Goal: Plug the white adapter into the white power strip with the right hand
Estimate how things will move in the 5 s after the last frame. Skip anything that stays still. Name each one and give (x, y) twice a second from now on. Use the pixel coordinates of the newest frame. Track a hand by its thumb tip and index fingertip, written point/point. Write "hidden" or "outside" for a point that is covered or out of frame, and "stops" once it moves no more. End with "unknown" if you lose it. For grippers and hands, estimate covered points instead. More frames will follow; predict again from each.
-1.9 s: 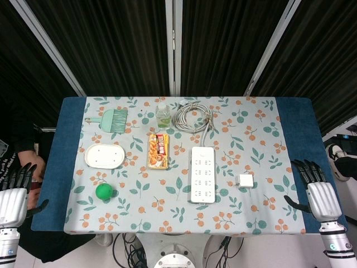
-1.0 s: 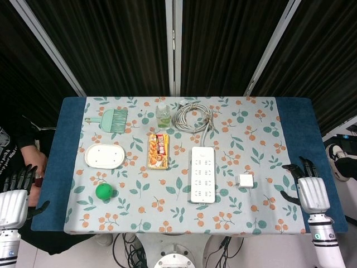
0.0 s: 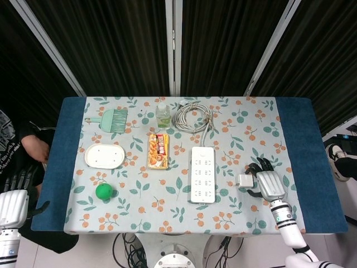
white power adapter: (245, 181) (245, 180) (245, 178) (245, 173) (245, 168) (245, 167) (245, 166) (245, 163) hidden (235, 160) (235, 160)
right robot hand: (248, 190)/(246, 173) (247, 188)/(245, 173) (245, 185)/(244, 172) (245, 178)/(243, 168) (246, 172)/(242, 164) (248, 171)/(245, 161) (249, 169)/(246, 161) (249, 165)/(245, 157) (243, 164)/(237, 156) stops

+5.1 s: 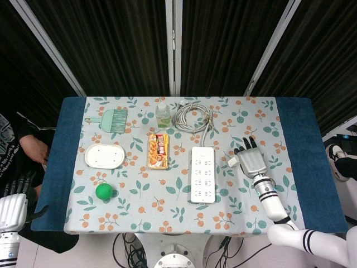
white power adapter: (235, 160) (235, 160) (235, 160) (234, 159) (231, 159) (219, 157) (212, 159) hidden hidden hidden hidden
right robot hand: (241, 165)/(235, 155) (238, 170)/(234, 150) (237, 167)/(231, 155) (237, 162)/(232, 154) (232, 162)/(229, 154) (222, 161)/(218, 152) (215, 163)/(210, 153) (212, 163)/(207, 154) stops

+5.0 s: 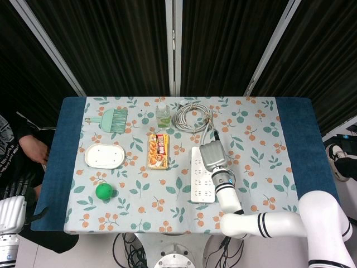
right robot hand: (210, 163)/(205, 154) (211, 164)/(205, 153) (212, 165)/(204, 149) (211, 165)/(207, 153) (206, 162)/(204, 157) (199, 161)/(197, 156) (194, 160)/(192, 156) stops

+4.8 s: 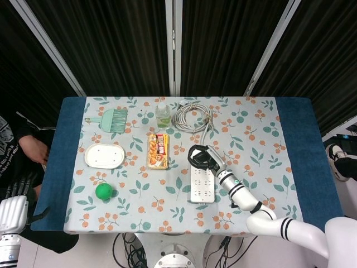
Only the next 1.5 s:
left robot hand: (49, 208)/(37, 174) (50, 206)/(38, 173) (48, 204)/(35, 170) (46, 202)/(32, 168)
right robot hand: (190, 161)/(189, 157) (194, 160)/(192, 156) (209, 161)/(208, 156) (252, 170)/(249, 140)
seated person's hand: (48, 154)/(46, 164) (47, 155)/(46, 165) (47, 157)/(45, 168) (46, 164)/(43, 174)

